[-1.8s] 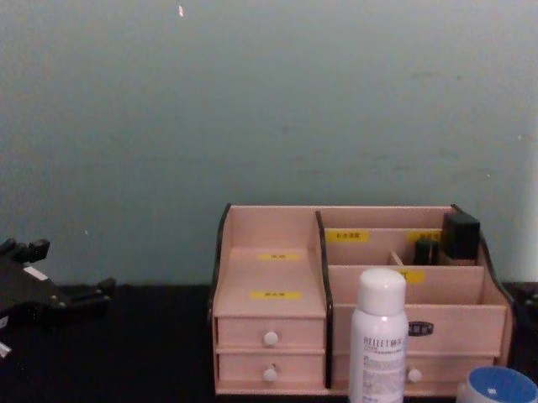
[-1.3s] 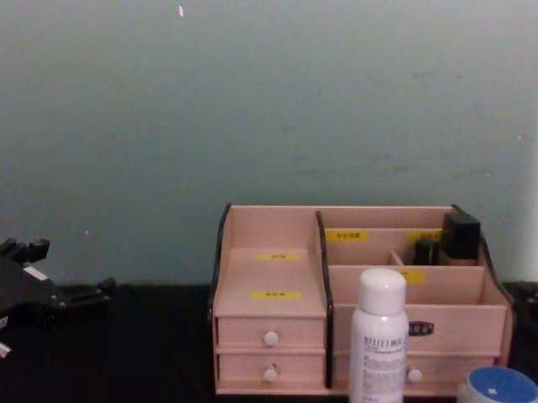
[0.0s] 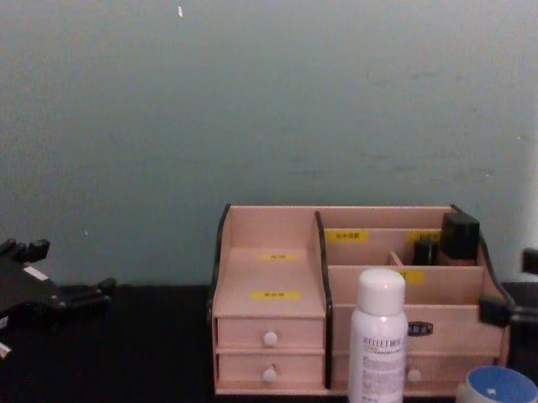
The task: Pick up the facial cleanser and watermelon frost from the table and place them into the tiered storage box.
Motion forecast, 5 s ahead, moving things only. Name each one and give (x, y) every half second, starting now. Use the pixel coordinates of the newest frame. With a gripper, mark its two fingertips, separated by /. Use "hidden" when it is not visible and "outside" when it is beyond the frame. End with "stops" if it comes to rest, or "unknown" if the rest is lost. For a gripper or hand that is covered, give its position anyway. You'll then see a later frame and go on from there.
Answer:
white spray bottle: (378, 356) (378, 356) (378, 356) (378, 356) (378, 356) (379, 355) (379, 355) (380, 354) (386, 328) (394, 296) (402, 264)
robot's right gripper: (486, 304)/(528, 258) (419, 363)/(454, 309) (391, 370)/(426, 321) (370, 360)/(405, 317) (358, 360)/(394, 320) (354, 361)/(392, 324) (354, 360)/(392, 323) (359, 354)/(385, 328) (361, 352)/(383, 330) (365, 343)/(387, 319) (384, 260)/(405, 242)

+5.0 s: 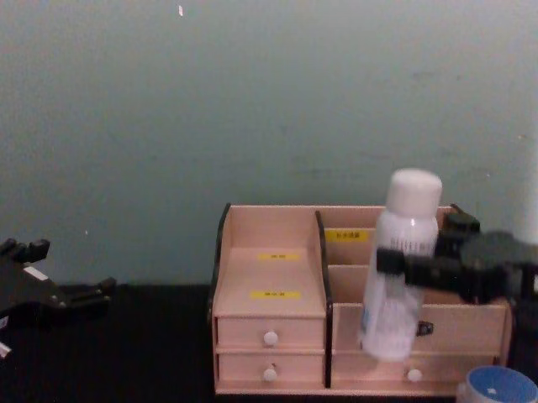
white spray bottle: (402, 264) (396, 226) (390, 188) (389, 176) (382, 181) (376, 195) (372, 210) (369, 224) (368, 233) stops
robot's right gripper: (384, 260)/(405, 242) (380, 194)/(405, 183) (374, 181)/(400, 171) (373, 169)/(399, 160) (368, 173)/(393, 165) (360, 187)/(385, 179) (355, 205)/(380, 195) (353, 222)/(378, 212) (352, 230)/(376, 220) stops

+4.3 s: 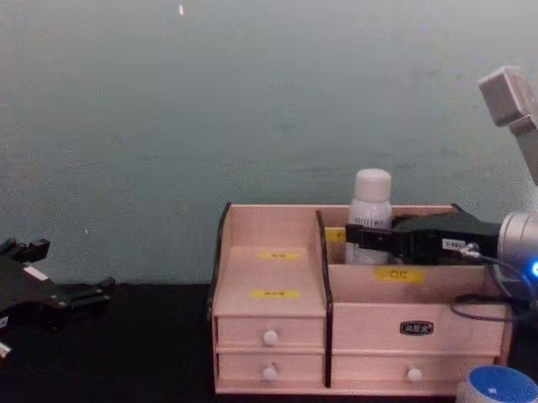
robot's right gripper: (353, 232)/(377, 223) (353, 232)/(378, 223) (351, 233)/(380, 222) (345, 236)/(387, 220) (349, 223)/(391, 206) (384, 205)/(426, 183) (452, 236)/(493, 209) (495, 307)/(532, 273) (494, 360)/(532, 323) (490, 379)/(529, 343) (487, 393)/(527, 355)

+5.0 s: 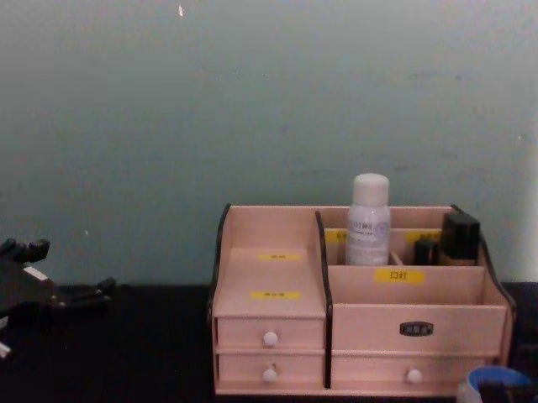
clear jar with blue lid: (498, 398) (498, 398) (498, 398) (498, 398) (498, 398) (498, 398) (496, 397) (485, 392) (474, 387) (418, 344) (361, 300)
robot's right gripper: (487, 393)/(527, 355) outside/(525, 367) outside/(525, 373) outside/(525, 378) outside/(525, 378) outside/(523, 379) outside/(518, 383) outside/(517, 383) (473, 394)/(494, 362) (413, 348)/(434, 316) (355, 299)/(378, 270)

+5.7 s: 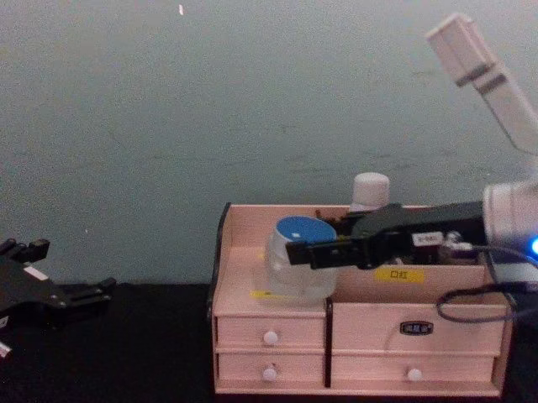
clear jar with blue lid: (302, 258) (283, 250) (278, 250) (279, 250) (279, 251) (279, 255) stops
robot's right gripper: (294, 252)/(319, 230) (273, 243)/(299, 224) (267, 244)/(293, 227) (269, 241)/(295, 226) (269, 243)/(296, 228) (268, 243)/(297, 228) (265, 246)/(302, 225) (273, 211)/(313, 188) (355, 202)/(390, 177) (506, 223)/outside outside

